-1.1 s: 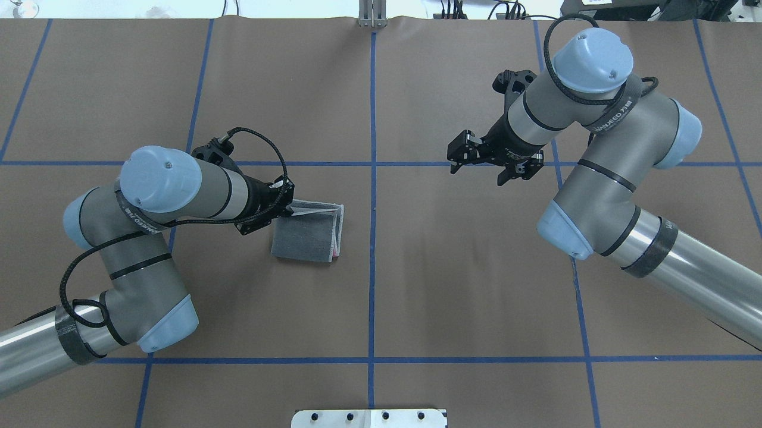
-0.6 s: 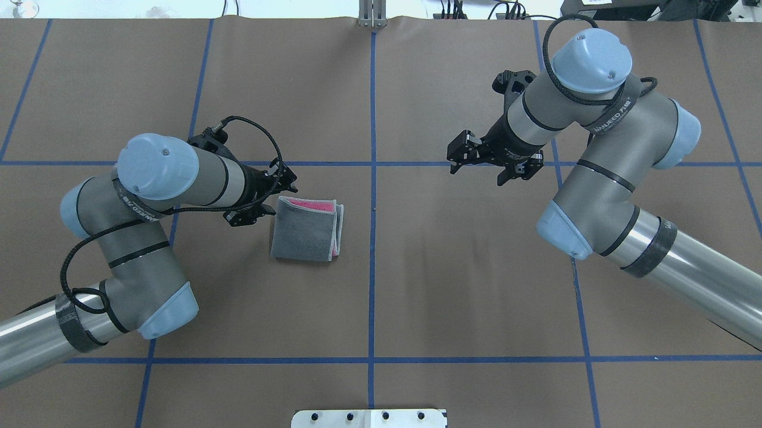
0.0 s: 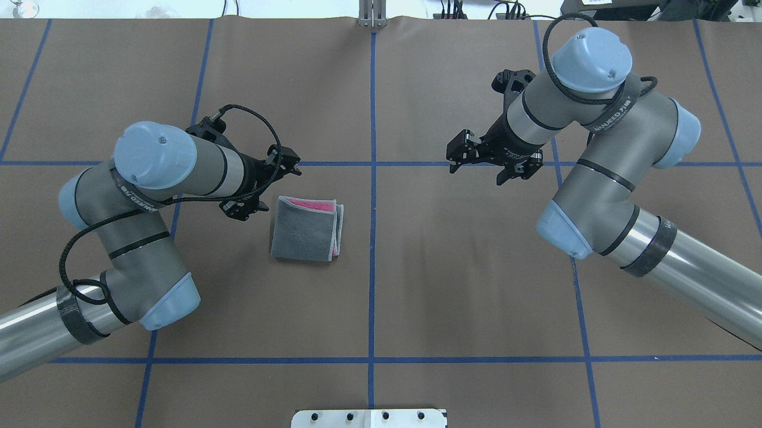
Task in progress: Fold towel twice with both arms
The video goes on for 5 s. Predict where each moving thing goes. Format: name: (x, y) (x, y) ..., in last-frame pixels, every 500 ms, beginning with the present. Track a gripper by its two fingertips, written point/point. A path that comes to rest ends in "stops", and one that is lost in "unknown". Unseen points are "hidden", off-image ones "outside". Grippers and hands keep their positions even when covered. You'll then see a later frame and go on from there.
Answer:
robot's left gripper: (269, 207)/(298, 174) (290, 216)/(319, 182) (302, 210)/(331, 179) (295, 206)/(325, 176) (287, 201)/(317, 172) (274, 181)/(304, 152) (229, 135)/(264, 110) (133, 83)/(182, 76) (11, 54)/(65, 59) outside outside
robot's right gripper: (453, 170)/(495, 181) (453, 170)/(496, 181) (453, 170)/(496, 181) (453, 170)/(496, 181) (453, 170)/(496, 180) (460, 158)/(503, 170) (500, 128)/(544, 135) (593, 102)/(642, 94) (729, 85)/outside outside outside

